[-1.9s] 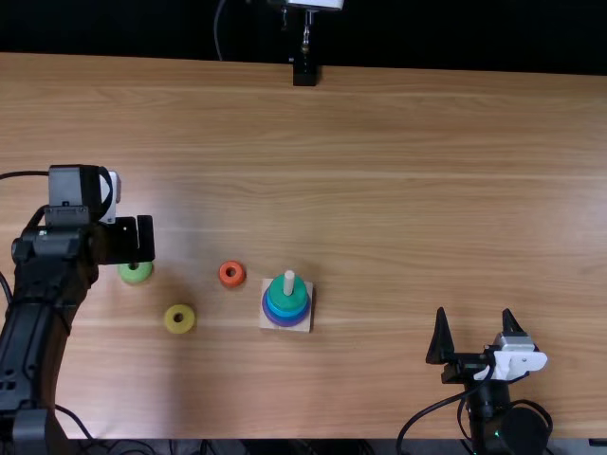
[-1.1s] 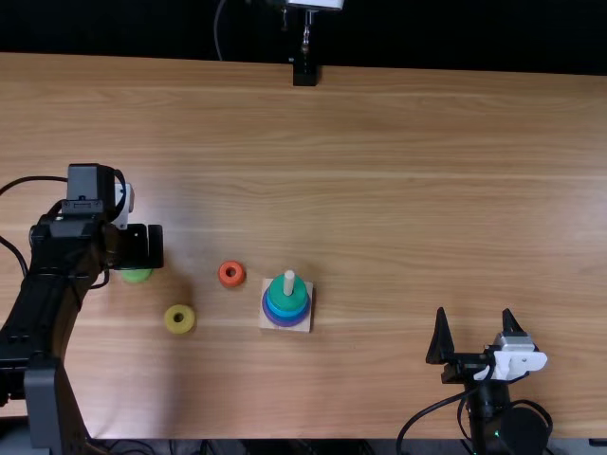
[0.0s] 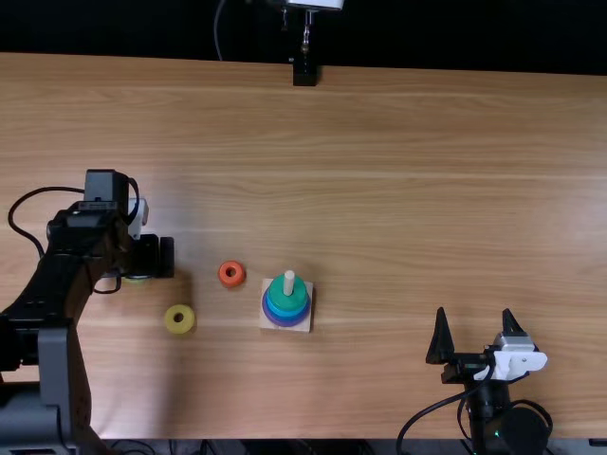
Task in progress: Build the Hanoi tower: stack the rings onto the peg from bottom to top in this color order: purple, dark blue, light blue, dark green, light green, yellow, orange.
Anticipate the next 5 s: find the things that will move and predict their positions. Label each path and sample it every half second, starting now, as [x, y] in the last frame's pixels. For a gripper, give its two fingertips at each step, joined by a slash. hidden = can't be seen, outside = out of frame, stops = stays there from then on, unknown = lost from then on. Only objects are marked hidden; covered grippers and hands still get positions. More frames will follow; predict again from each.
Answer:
light green ring: [136, 267] [136, 270] [136, 278] hidden hidden hidden hidden hidden hidden hidden [289, 274]
robot's left gripper: [111, 268]/[166, 264] [121, 267]/[163, 265] [123, 279]/[156, 280] [143, 253]/[179, 259] [194, 244]/[230, 254] [235, 252]/[273, 263] [250, 262]/[288, 274] [260, 266]/[297, 279] [265, 264]/[301, 277] [273, 262]/[310, 274] [272, 264]/[309, 276]

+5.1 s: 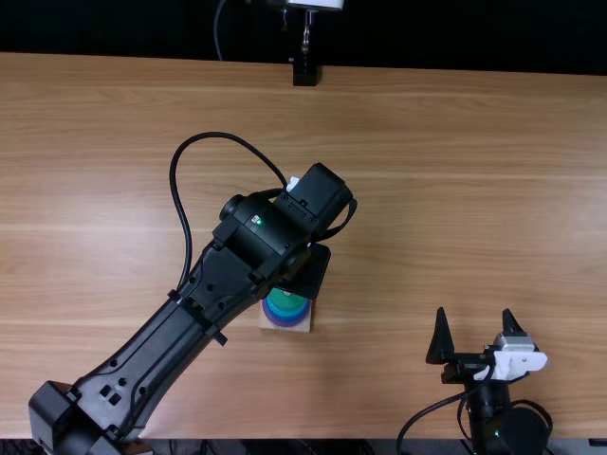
light green ring: [289, 274] [287, 280] [285, 286] stops
robot's left gripper: [272, 264]/[309, 276] [268, 272]/[305, 283] [260, 275]/[308, 288] [261, 217]/[320, 226] [166, 203]/[231, 209] [144, 259]/[204, 265] [145, 301]/[202, 309] [153, 305]/[209, 314] [155, 310]/[210, 320] [156, 311]/[209, 320] [164, 312]/[193, 317]

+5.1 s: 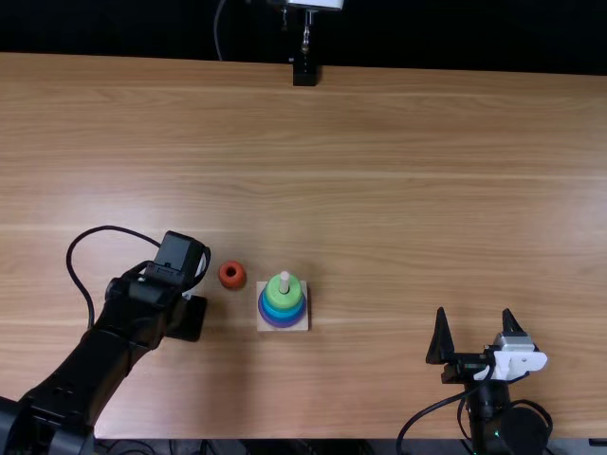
yellow ring: hidden hidden [200, 283] hidden hidden hidden [284, 286] stops
robot's left gripper: [161, 315]/[191, 320] [161, 294]/[193, 302] [195, 270]/[227, 282] [243, 252]/[276, 264] [265, 256]/[298, 268] [270, 261]/[303, 273] [271, 262]/[304, 274] [262, 255]/[314, 273] [220, 203]/[280, 212] [196, 236]/[250, 254] [191, 252]/[243, 272]

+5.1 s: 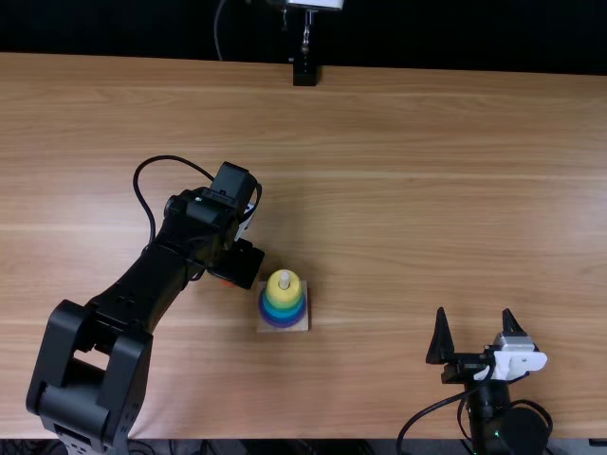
robot's left gripper: [192, 253]/[243, 273] [189, 265]/[239, 285] [193, 266]/[243, 288] [202, 253]/[251, 274] [204, 260]/[243, 277] [210, 267]/[234, 277] [203, 260]/[229, 270] [219, 250]/[248, 261] [245, 265]/[275, 277] [258, 264]/[288, 276] [267, 266]/[297, 278]

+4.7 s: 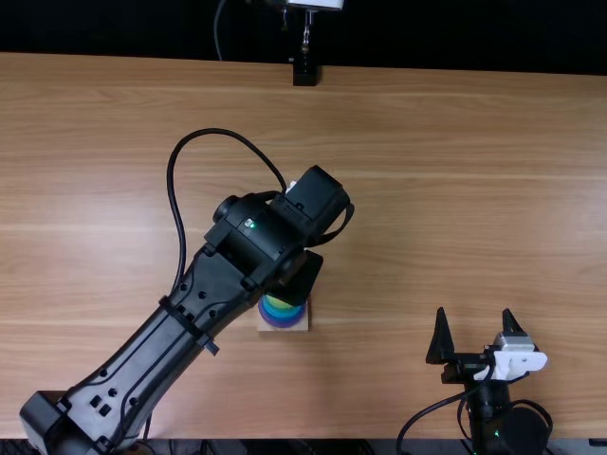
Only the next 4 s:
robot's left gripper: [264, 268]/[294, 281] [269, 265]/[299, 278] [271, 265]/[300, 277] [263, 264]/[303, 281] [235, 212]/[292, 224] [92, 214]/[163, 205] [95, 306]/[158, 300] [96, 309]/[158, 309] [99, 303]/[162, 308]

